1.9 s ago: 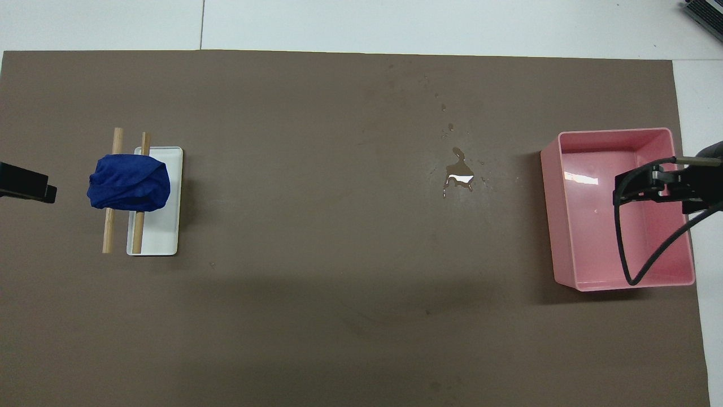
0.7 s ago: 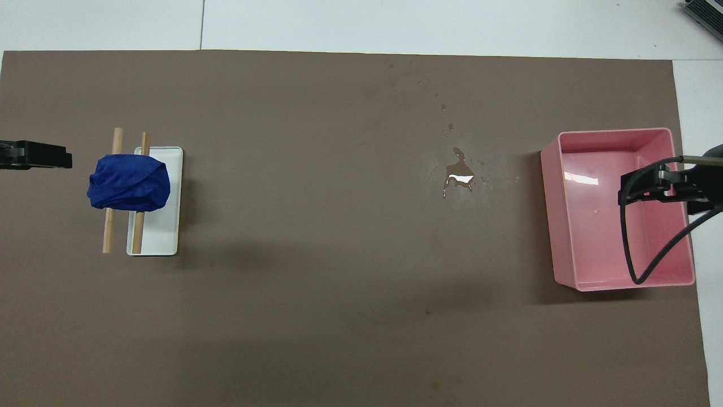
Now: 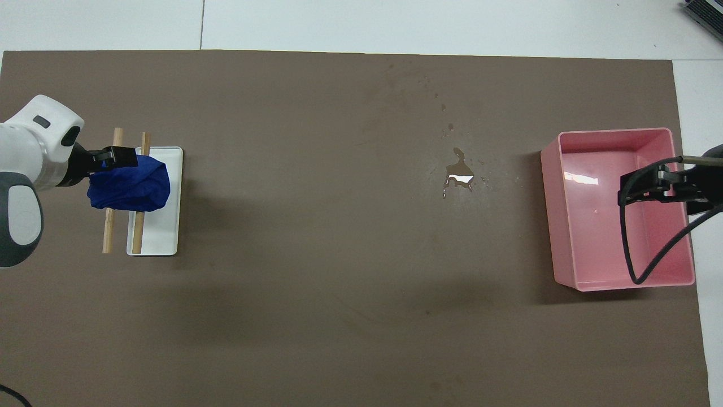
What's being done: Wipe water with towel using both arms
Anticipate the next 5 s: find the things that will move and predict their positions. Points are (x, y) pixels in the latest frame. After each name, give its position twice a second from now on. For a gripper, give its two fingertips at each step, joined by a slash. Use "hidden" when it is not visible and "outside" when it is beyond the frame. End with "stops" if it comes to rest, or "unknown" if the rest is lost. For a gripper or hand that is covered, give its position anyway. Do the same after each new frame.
blue towel: (129, 183) (129, 183) (127, 181) (126, 177) (214, 174) (312, 151) (369, 164) (386, 167) (392, 167) (394, 165) (409, 157)
left gripper: (137, 155)/(137, 164) (137, 164)/(137, 173) (121, 165)/(121, 173) (111, 160)/(110, 167) (189, 159)/(186, 169) (286, 146)/(284, 157) (347, 159)/(347, 171) (366, 161)/(367, 173) (373, 161)/(375, 173) (372, 159)/(375, 175) (337, 123)/(350, 172)
right gripper: (619, 187)/(619, 201) (619, 187)/(619, 201) (619, 187)/(619, 201) (623, 188)/(623, 203) (597, 185)/(603, 196) (489, 169)/(532, 215) (413, 114)/(442, 178) (384, 117)/(414, 183) (382, 132)/(401, 177) (394, 143)/(401, 165) (409, 140)/(414, 156)

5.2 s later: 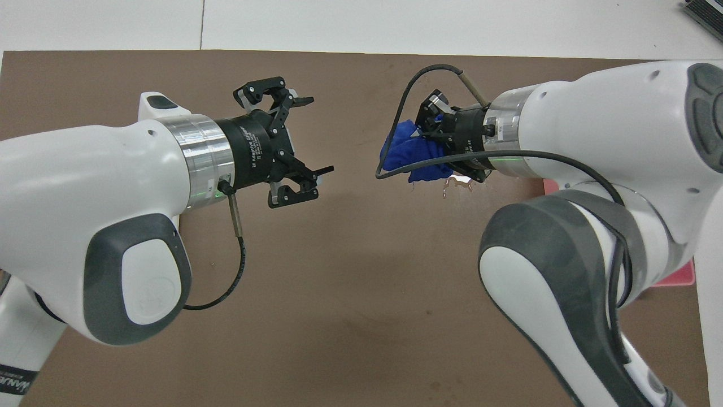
blue towel: (418, 151) (451, 136) (466, 143) (464, 157) (457, 185) (458, 200) (466, 201) (509, 200) (614, 225) (616, 242) (604, 250)
left gripper: (313, 99)/(333, 170) (244, 126)/(245, 178) (160, 165)/(159, 184) (124, 179)/(122, 191) stops
right gripper: (417, 137)/(421, 151) (450, 120)/(452, 132) (463, 131)/(461, 141) (462, 150)/(460, 159) (453, 175)/(453, 185) (455, 188)/(457, 198) (464, 186)/(466, 197) (508, 186)/(512, 197) (612, 211)/(615, 222) (614, 229)/(619, 239) (602, 233)/(608, 246)

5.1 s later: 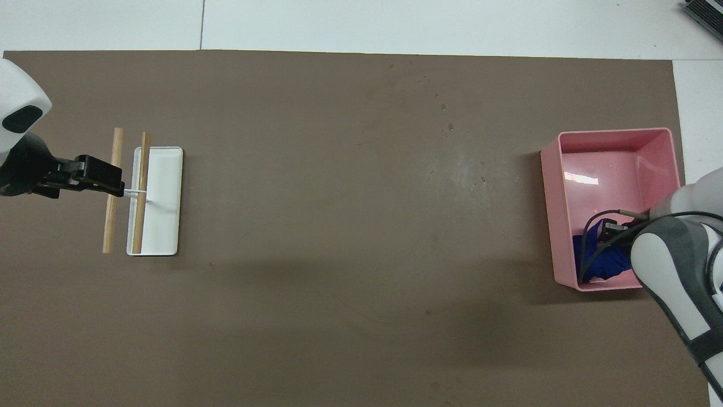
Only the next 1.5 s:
right gripper: (601, 234)/(607, 246) (611, 192)/(613, 205) (625, 173)/(625, 185) (613, 177)/(613, 189)

